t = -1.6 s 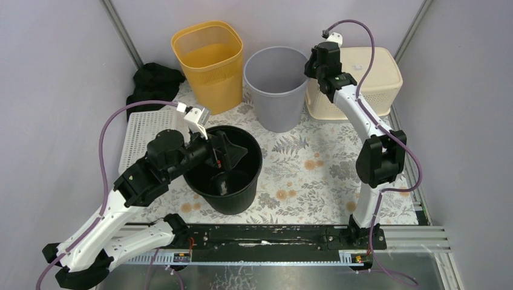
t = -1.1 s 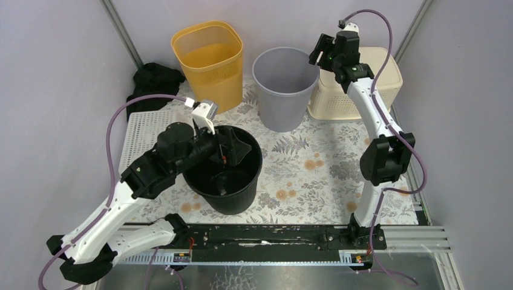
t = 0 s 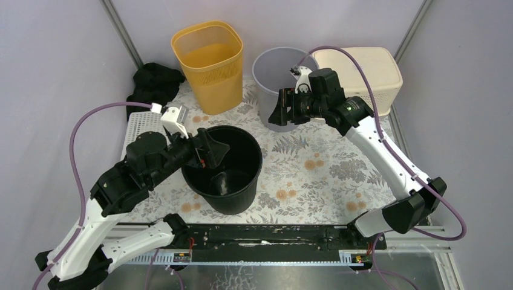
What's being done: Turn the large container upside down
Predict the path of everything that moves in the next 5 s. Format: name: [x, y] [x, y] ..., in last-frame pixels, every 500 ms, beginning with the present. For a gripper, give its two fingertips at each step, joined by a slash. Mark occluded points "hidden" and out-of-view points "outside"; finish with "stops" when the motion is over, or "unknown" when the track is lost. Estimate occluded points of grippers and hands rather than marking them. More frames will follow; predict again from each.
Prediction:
large black bucket: [224, 170] [224, 170] [224, 170] [225, 169] [230, 165] [241, 149] [252, 135] [257, 135] [261, 136] stops
robot's right gripper: [270, 120]/[285, 118] [267, 132]/[283, 129] [262, 138]/[278, 133] [250, 153]/[265, 146] [258, 150]/[260, 149] [274, 124]/[276, 123] [285, 119]/[287, 118] [293, 125]/[309, 120] [292, 115]/[320, 108] [257, 107]/[280, 105] [239, 117]/[255, 118]

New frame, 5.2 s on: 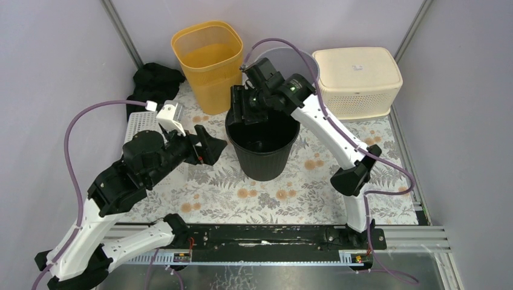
large black bucket: [263, 136] [263, 136] [263, 136] [275, 135] [268, 137] [260, 139] [253, 142] [253, 151] [253, 159] [253, 162] [252, 167]
robot's right gripper: [229, 122]/[245, 122] [220, 129]/[236, 128] [224, 132]/[234, 131] [241, 130]/[242, 130] [235, 130]/[236, 130] [243, 127]/[244, 127] [267, 120]/[268, 121] [272, 134]/[273, 135] [271, 135]/[276, 143] [271, 141]/[279, 149] [272, 143]/[280, 150]

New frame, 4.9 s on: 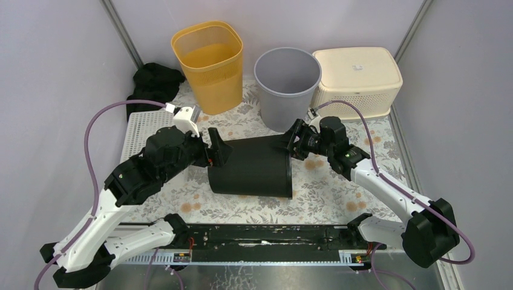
large black bucket: [252, 167] [251, 172] [250, 178] [251, 181] [252, 183] [252, 182] [244, 171] [233, 157] [218, 150] [210, 151] [213, 153]
robot's left gripper: [208, 145]/[233, 147] [209, 145]/[233, 148] [210, 145]/[234, 148] [210, 145]/[234, 148] [212, 144]/[236, 147] [213, 145]/[237, 148] [211, 142]/[235, 145] [206, 139]/[230, 142] [205, 138]/[229, 140] stops
robot's right gripper: [272, 143]/[280, 150] [271, 144]/[280, 152] [270, 147]/[278, 154] [269, 153]/[275, 160] [270, 165]/[275, 170] [271, 171]/[271, 171] [266, 156]/[266, 157] [259, 141]/[259, 142] [236, 137]/[236, 138] [227, 139]/[227, 140] [233, 145]/[232, 146]

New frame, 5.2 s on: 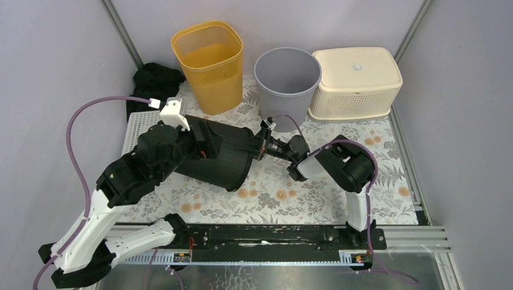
robot's left gripper: [196, 136]/[223, 136] [174, 127]/[204, 123] [167, 122]/[196, 117] [186, 124]/[212, 122] [190, 124]/[216, 122] [192, 124]/[218, 123] [194, 125]/[220, 123] [194, 125]/[220, 123] [195, 125]/[220, 123] [196, 125]/[221, 124] [197, 128]/[222, 127]
robot's right gripper: [235, 146]/[235, 147] [239, 149]/[239, 150] [242, 152]/[242, 153] [247, 153]/[246, 157] [249, 157]/[249, 163] [250, 160]/[250, 167] [251, 165]/[252, 172] [252, 168]/[253, 172] [253, 170]/[253, 172] [254, 170]/[254, 173] [258, 172]/[259, 177]

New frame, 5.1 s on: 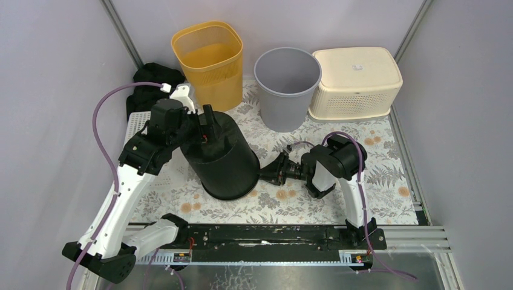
large black bucket: [220, 155] [227, 156] [228, 155] [228, 155] [228, 155] [234, 155] [247, 154] [288, 151] [305, 149] stops
robot's left gripper: [197, 129]/[222, 127] [198, 129]/[223, 128] [198, 130]/[223, 128] [194, 129]/[219, 127] [176, 131]/[202, 124] [182, 136]/[205, 126] [218, 136]/[233, 127] [274, 123]/[289, 118] [291, 105]/[307, 105] [247, 91]/[267, 91] [225, 107]/[247, 107]
robot's right gripper: [258, 172]/[259, 177] [262, 170]/[263, 176] [269, 164]/[272, 170] [278, 160]/[288, 166] [282, 160]/[293, 165] [285, 155]/[295, 159] [288, 146]/[298, 149] [314, 137]/[328, 138] [317, 144]/[332, 142] [300, 144]/[312, 141] [251, 164]/[264, 153]

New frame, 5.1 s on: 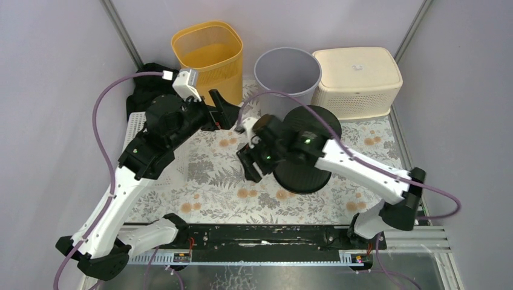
large black bucket: [305, 149] [306, 149] [319, 144] [360, 129] [373, 128] [376, 128] [377, 128] [390, 125] [403, 120] [402, 124] [402, 127]
robot's left gripper: [220, 109]/[242, 108] [214, 111]/[237, 110] [214, 114]/[237, 113] [216, 115]/[239, 115] [219, 116]/[241, 115] [220, 115]/[242, 115] [220, 115]/[243, 116] [220, 115]/[242, 117] [221, 115]/[243, 117] [219, 110]/[242, 111] [211, 114]/[234, 115]
robot's right gripper: [247, 177]/[260, 165] [252, 183]/[266, 170] [271, 171]/[286, 163] [305, 153]/[322, 152] [317, 147]/[336, 149] [312, 143]/[330, 146] [329, 156]/[347, 166] [339, 161]/[353, 176] [336, 140]/[350, 153] [290, 96]/[308, 99] [259, 92]/[276, 87]

